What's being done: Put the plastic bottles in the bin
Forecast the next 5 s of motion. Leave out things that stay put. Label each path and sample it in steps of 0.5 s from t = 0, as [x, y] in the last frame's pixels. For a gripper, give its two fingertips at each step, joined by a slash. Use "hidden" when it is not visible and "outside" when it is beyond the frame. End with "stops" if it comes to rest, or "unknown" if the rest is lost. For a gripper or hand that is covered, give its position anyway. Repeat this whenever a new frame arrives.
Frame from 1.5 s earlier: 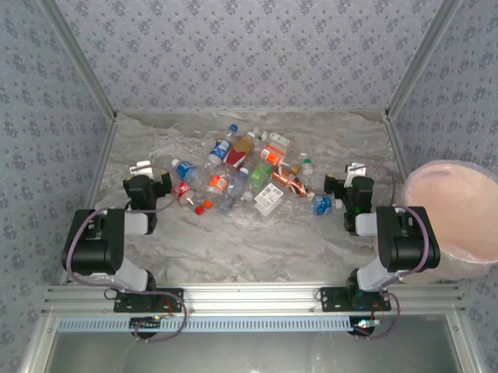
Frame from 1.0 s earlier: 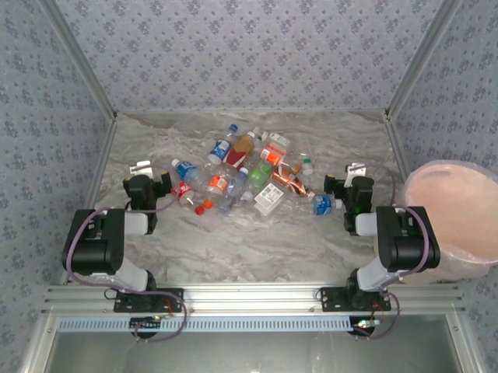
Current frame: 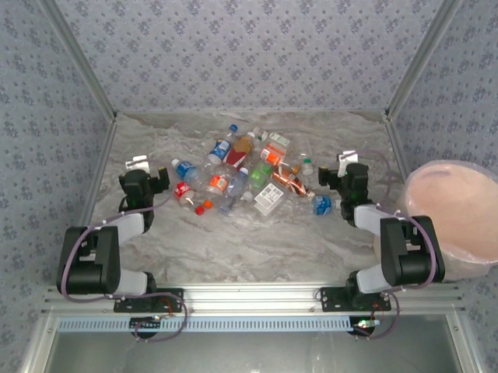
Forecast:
small blue-label bottle: [317, 204] [317, 204] [317, 204] [317, 204] [317, 204] hidden hidden [456, 183] hidden hidden hidden
pink bin: [445, 221] [445, 221] [445, 221] [445, 221] [445, 221] [445, 221] [445, 221] [445, 221] [441, 219] [435, 216] [428, 214]
robot's left gripper: [132, 174]/[159, 169] [129, 175]/[153, 162] [147, 186]/[166, 170] [150, 190]/[167, 172] [152, 191]/[169, 173] [152, 190]/[169, 172] [155, 183]/[171, 165] [158, 177]/[175, 160] stops
robot's right gripper: [325, 167]/[352, 166] [304, 150]/[331, 156] [308, 181]/[328, 201] [310, 191]/[320, 212] [310, 197]/[317, 213] [303, 167]/[318, 176] [345, 129]/[368, 133] [434, 175]/[457, 187] [422, 182]/[441, 194] [411, 174]/[429, 185] [407, 167]/[432, 183]

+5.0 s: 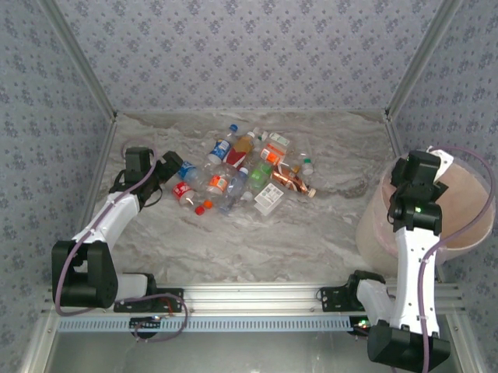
red-label Coca-Cola bottle: [185, 195] [185, 195] [185, 195] [184, 196] [183, 196] [200, 185] [228, 164] [252, 155] [272, 162] [274, 166] [303, 156]
robot's left gripper: [159, 177]/[176, 160] [156, 180]/[175, 163] [157, 191]/[177, 172] [176, 203]/[195, 186] [182, 208]/[196, 196] [176, 202]/[189, 194] [201, 174]/[214, 172] [256, 177]/[263, 183] [265, 181]/[270, 187] [262, 176]/[273, 187] [243, 163]/[260, 175]
robot's right gripper: [407, 167]/[431, 183] [404, 163]/[436, 184] [323, 141]/[356, 142] [294, 154]/[325, 150] [296, 158]/[326, 154] [292, 157]/[322, 154] [276, 157]/[299, 155] [263, 143]/[280, 141] [273, 132]/[281, 135] [275, 137]/[282, 139] [300, 130]/[312, 131]

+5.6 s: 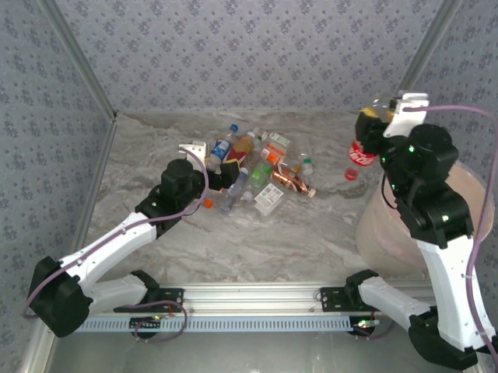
red-label Coca-Cola bottle: [370, 138] hidden [457, 177] [461, 207] hidden hidden [445, 231] stops
robot's left gripper: [209, 157]/[235, 161] [211, 156]/[237, 159] [207, 153]/[233, 152] [207, 157]/[234, 154] [200, 157]/[227, 153] [178, 164]/[204, 153] [171, 172]/[196, 158] [171, 177]/[195, 162] [171, 180]/[195, 165] stops
robot's right gripper: [367, 111]/[387, 111] [437, 115]/[462, 122] [467, 162]/[486, 173] [455, 188]/[473, 201] [448, 188]/[472, 205] [382, 137]/[420, 149] [299, 149]/[327, 144] [286, 166]/[308, 159] [278, 172]/[295, 167] [277, 177]/[297, 173] [283, 175]/[300, 174]

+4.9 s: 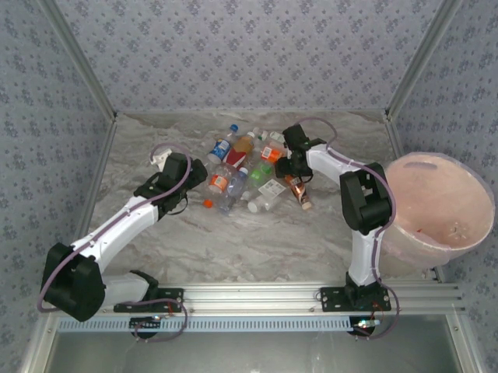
brown coffee bottle: [296, 187] [300, 191] [305, 187] [310, 158] [358, 142] [402, 154] [443, 184] hidden hidden hidden hidden
square clear bottle with white label: [269, 194] [268, 189] [254, 211] [251, 216] stops
robot's left gripper: [173, 182]/[197, 167] [173, 182]/[197, 168] [175, 182]/[199, 168] [179, 184]/[202, 170] [183, 183]/[205, 169] [184, 183]/[207, 170] [191, 176]/[213, 162] [193, 175]/[215, 163] [191, 174]/[214, 161] [187, 176]/[210, 162] [182, 180]/[205, 166]
robot's right gripper: [282, 174]/[298, 172] [288, 182]/[307, 182] [296, 177]/[311, 177] [299, 143]/[316, 142] [343, 119]/[364, 117] [420, 131]/[445, 137] [447, 170]/[470, 180] [449, 195]/[470, 213] [443, 185]/[477, 215] [364, 148]/[399, 159] [291, 144]/[322, 140]

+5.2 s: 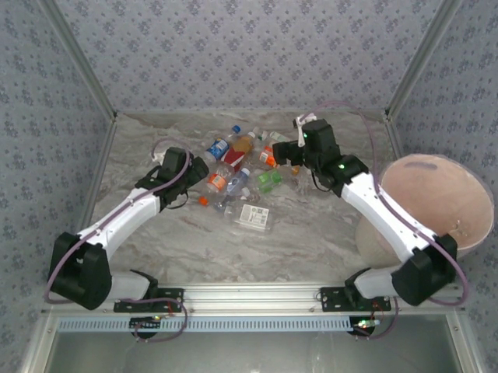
clear bottle with green neck band: hidden [306, 154] [306, 154] [306, 154] [307, 154] [308, 153] [310, 153] [336, 145] [363, 137] [397, 148] hidden
robot's left gripper: [177, 182]/[199, 167] [169, 187]/[191, 171] [165, 191]/[185, 173] [162, 192]/[182, 174] [162, 195]/[182, 177] [163, 195]/[183, 177] [169, 192]/[188, 174] [176, 189]/[194, 171] [179, 188]/[196, 170] [186, 184]/[203, 167] [187, 183]/[205, 166]
robot's right gripper: [279, 146]/[309, 141] [290, 151]/[317, 150] [299, 153]/[323, 155] [297, 142]/[318, 143] [297, 145]/[315, 145] [300, 153]/[314, 154] [302, 144]/[316, 145] [311, 122]/[327, 123] [361, 121]/[381, 123] [419, 149]/[442, 156] [429, 180]/[448, 190]

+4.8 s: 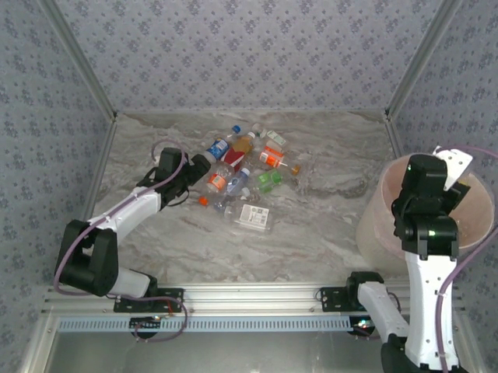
blue-label water bottle with white cap: [191, 173] [191, 173] [191, 173] [190, 173] [189, 174] [189, 176] [188, 174] [180, 167] [179, 158] [210, 145] [252, 151]
robot's left gripper: [187, 181]/[204, 164] [188, 183]/[206, 166] [186, 185]/[205, 169] [181, 178]/[202, 163] [174, 182]/[195, 167] [179, 187]/[196, 168] [193, 189]/[208, 172] [191, 185]/[202, 174] [175, 173]/[189, 164] [209, 161]/[222, 160] [256, 171]/[263, 177]
robot's right gripper: [436, 172]/[457, 182] [420, 182]/[440, 194] [411, 175]/[438, 192] [400, 156]/[427, 174] [335, 141]/[360, 145] [283, 154]/[311, 149] [286, 154]/[316, 149] [288, 153]/[318, 148] [285, 156]/[314, 153] [280, 146]/[304, 147] [260, 138]/[278, 140]

